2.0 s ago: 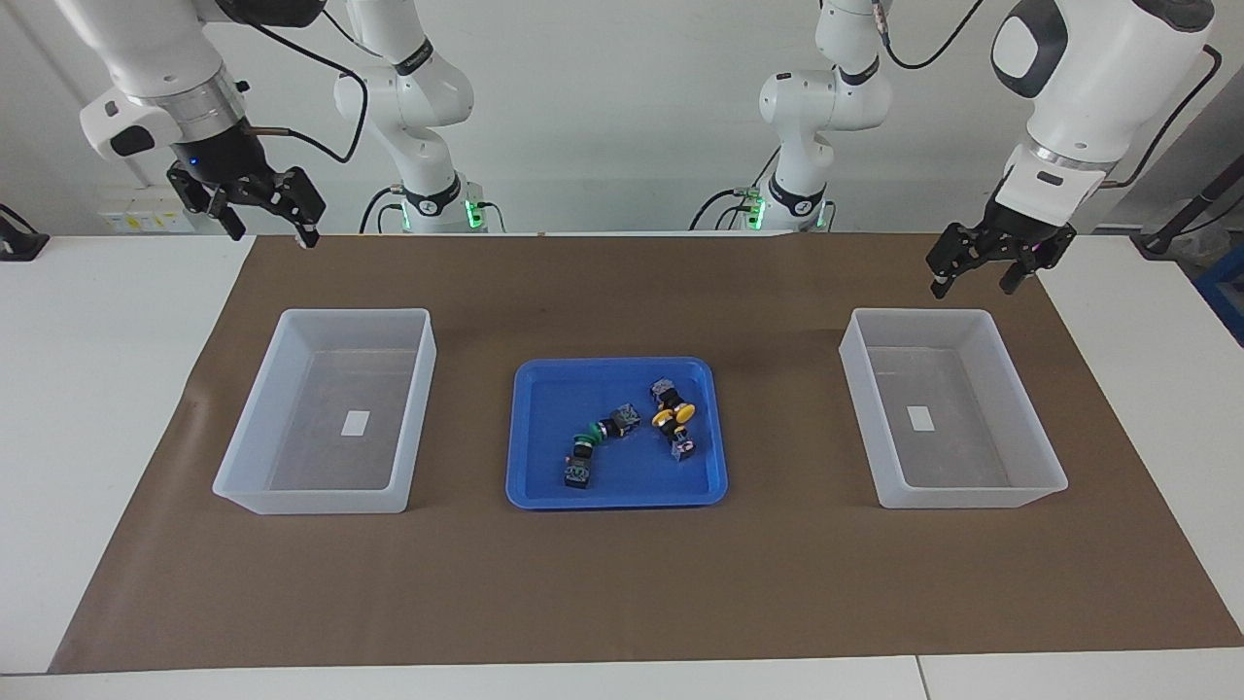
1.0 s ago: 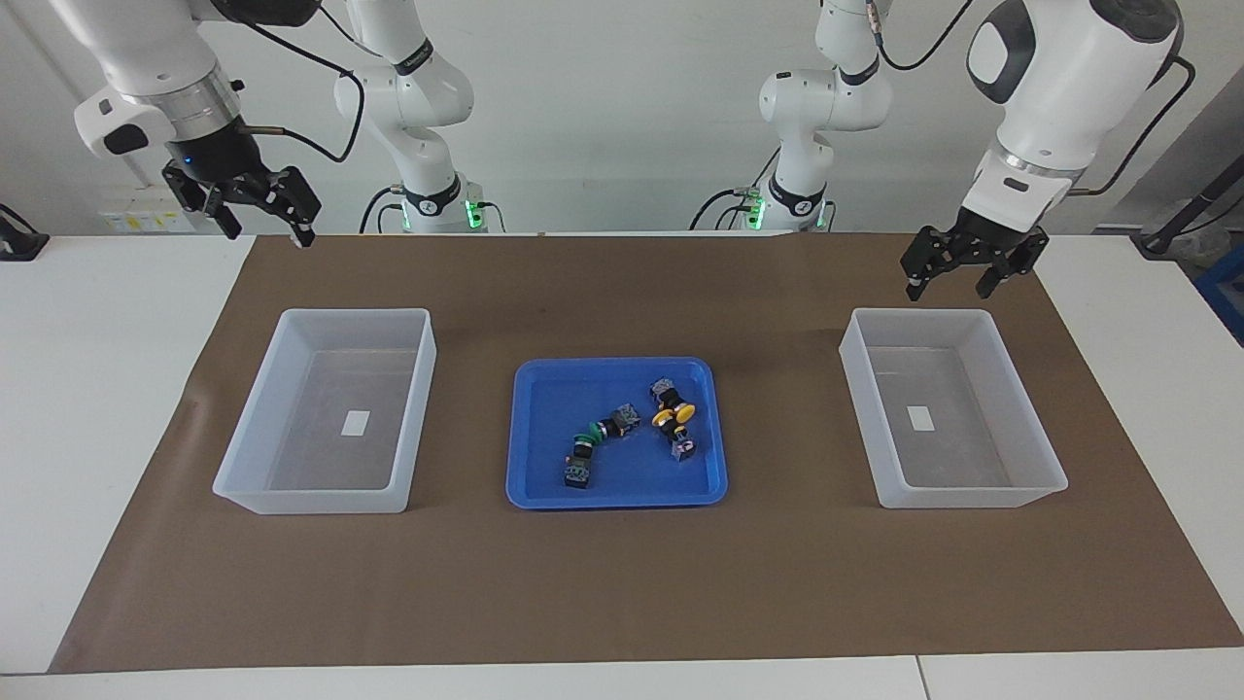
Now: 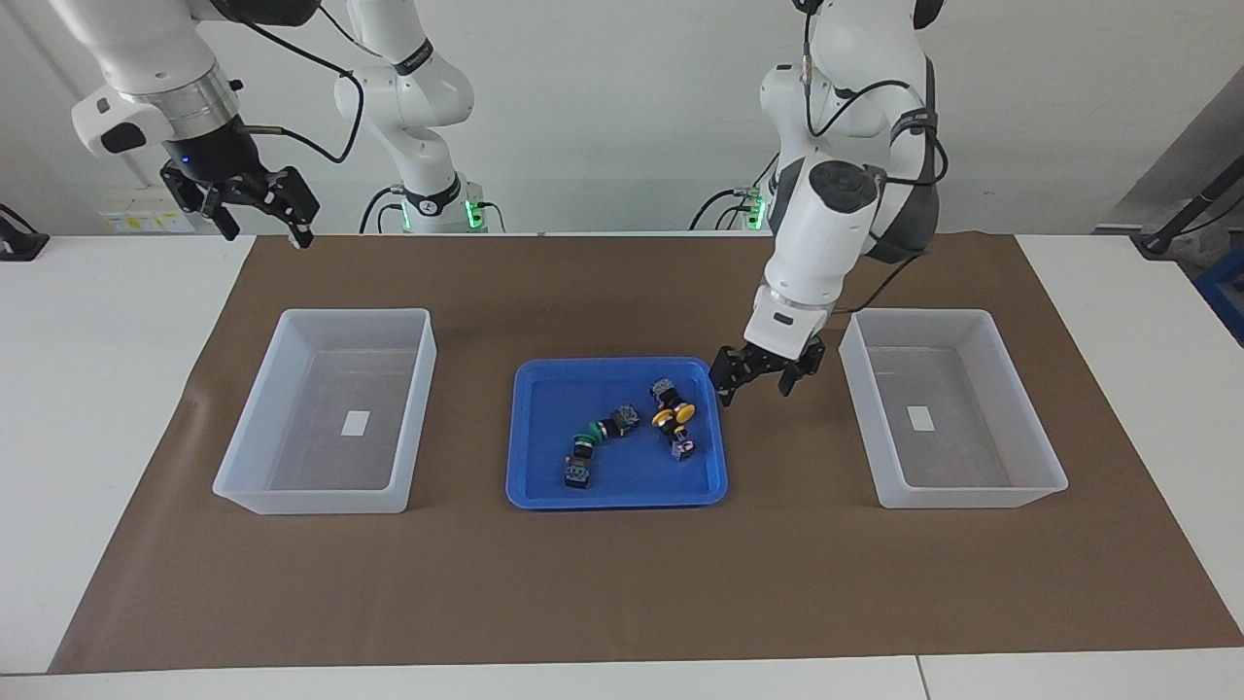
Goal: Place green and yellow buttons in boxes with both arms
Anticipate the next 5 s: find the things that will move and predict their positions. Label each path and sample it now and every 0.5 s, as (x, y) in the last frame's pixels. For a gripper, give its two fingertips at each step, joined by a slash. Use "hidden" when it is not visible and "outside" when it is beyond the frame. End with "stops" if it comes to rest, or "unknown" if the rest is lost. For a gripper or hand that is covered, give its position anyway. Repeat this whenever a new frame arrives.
yellow push button: (673, 401) (673, 401) (673, 401) (673, 401) (673, 401) (674, 401) (673, 401) (673, 401) (673, 401) (680, 401) (716, 402)
robot's left gripper: (727, 405)/(780, 395) (677, 429)/(728, 419) (662, 424)/(708, 406) (667, 426)/(709, 404) (675, 427)/(710, 405) (671, 423)/(696, 405) (674, 424)/(691, 412) (675, 423)/(690, 413) (675, 424)/(690, 414) (674, 423)/(689, 412) (711, 426)/(726, 413)
robot's right gripper: (235, 235)/(304, 242) (240, 235)/(309, 242) (247, 237)/(316, 243) (257, 239)/(328, 244) (260, 242)/(330, 247) stops

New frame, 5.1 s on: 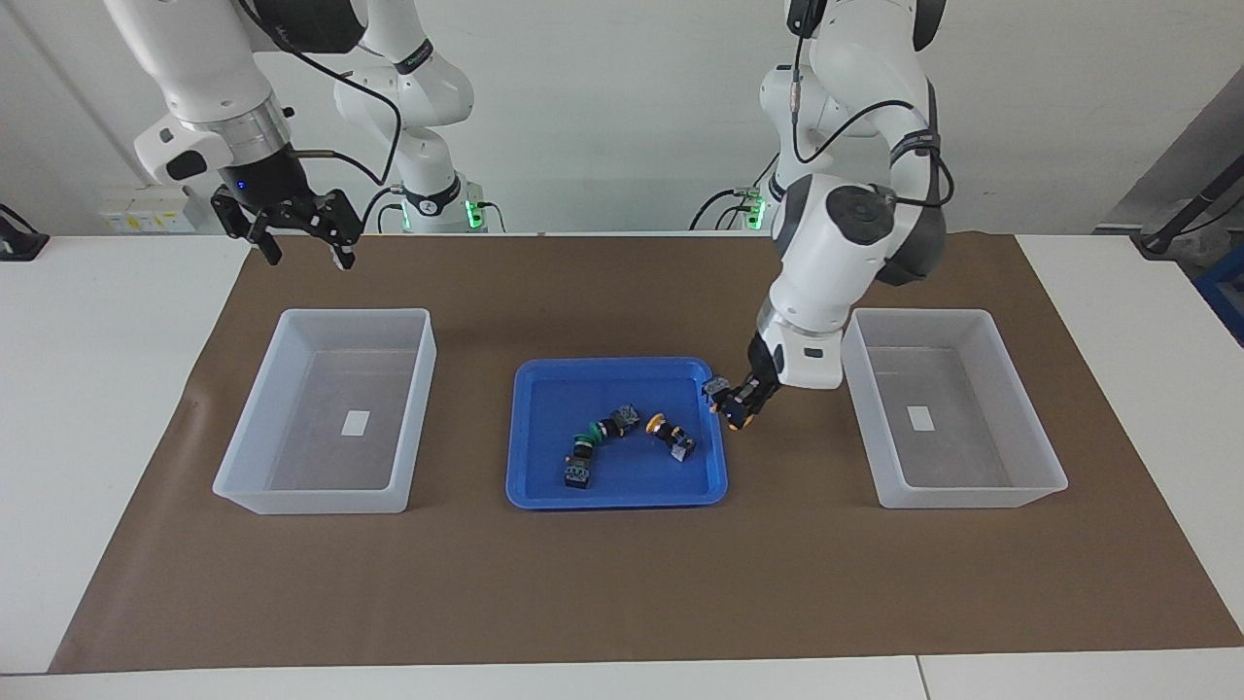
yellow push button: (725, 402) (850, 385) (931, 388) (951, 394) (937, 406) (938, 413) stops
green push button: (579, 461) (579, 461) (579, 461) (579, 461) (579, 461) (574, 461) (566, 463) (513, 420) (410, 410) (303, 413) (334, 422)
robot's left gripper: (737, 425)/(751, 412) (881, 413)/(894, 401) (990, 405)/(1007, 396) (954, 406)/(973, 401) (935, 419)/(951, 415) (939, 423)/(942, 422) (937, 404)/(978, 397) (881, 404)/(925, 396) (783, 417)/(830, 393) (696, 427)/(731, 395) (672, 445)/(703, 413)
robot's right gripper: (277, 258)/(345, 263) (404, 340)/(467, 346) (518, 402)/(574, 412) (584, 430)/(635, 441) (571, 434)/(621, 446) (571, 435)/(612, 445) (568, 445)/(590, 451) (525, 394)/(549, 400) (350, 384)/(377, 385) (296, 394)/(321, 393) (315, 401)/(348, 399)

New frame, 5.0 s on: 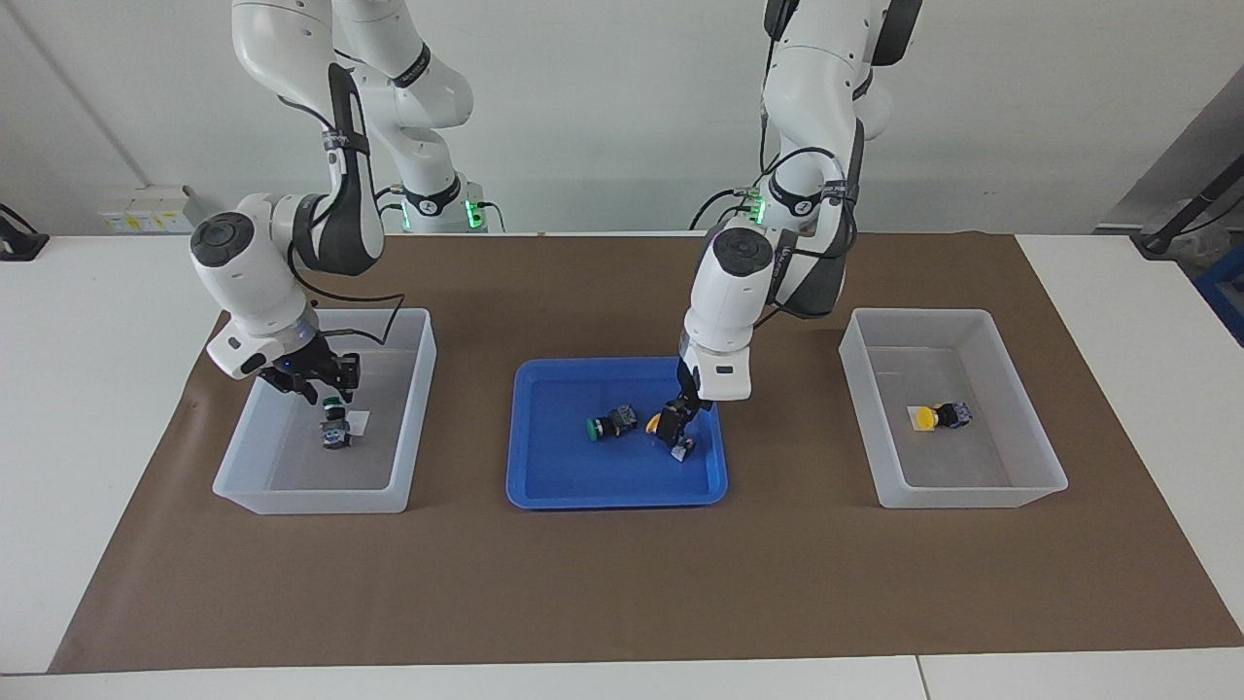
yellow push button: (671, 436) (671, 437) (671, 437) (671, 437) (677, 434) (725, 428) (836, 423) (946, 409) (965, 399) (915, 401) (901, 409)
robot's left gripper: (673, 445)/(704, 412) (663, 454)/(693, 422) (659, 452)/(684, 427) (665, 448)/(675, 437) (668, 445)/(678, 434) (705, 442)/(716, 429) (837, 428)/(852, 416) (956, 415)/(974, 410) (955, 410)/(973, 408) (898, 403)/(915, 402) (892, 412)/(910, 411)
robot's right gripper: (316, 400)/(347, 399) (316, 403)/(373, 402) (296, 363)/(359, 365) (257, 268)/(326, 272) (255, 245)/(326, 249) (265, 250)/(336, 253) (385, 323)/(451, 331) (505, 381)/(558, 400) (584, 402)/(626, 429) (595, 414)/(636, 442) (604, 419)/(628, 435)

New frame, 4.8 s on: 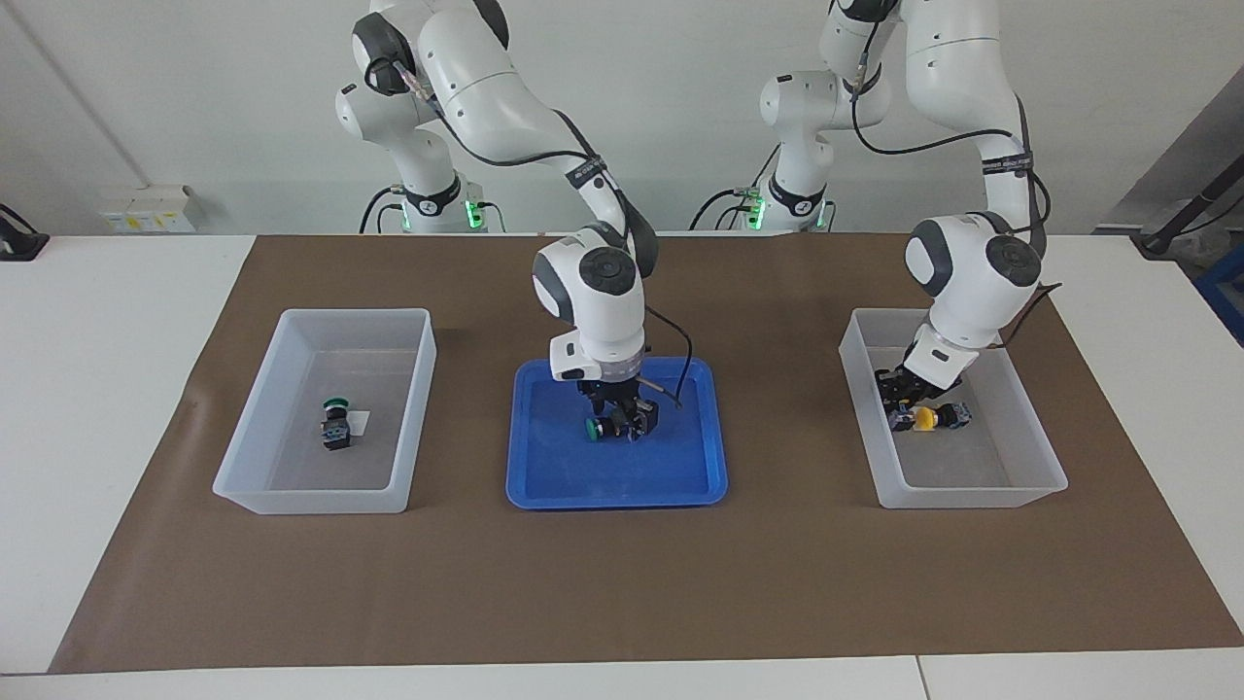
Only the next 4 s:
green push button: (612, 424) (580, 412) (463, 382) (357, 377) (357, 399) (365, 406) stops
robot's left gripper: (890, 410)/(906, 409) (894, 414)/(912, 413) (904, 412)/(949, 409) (939, 364)/(991, 363) (920, 317)/(980, 317) (908, 288)/(971, 286) (939, 289)/(1003, 284) (956, 264)/(1026, 260) (944, 271)/(1014, 268)
robot's right gripper: (600, 414)/(635, 436) (606, 421)/(625, 433) (457, 358)/(483, 367) (330, 383)/(356, 384) (352, 393)/(377, 392) (330, 394)/(384, 392) (293, 368)/(355, 370) (236, 273)/(306, 279) (231, 240)/(301, 247)

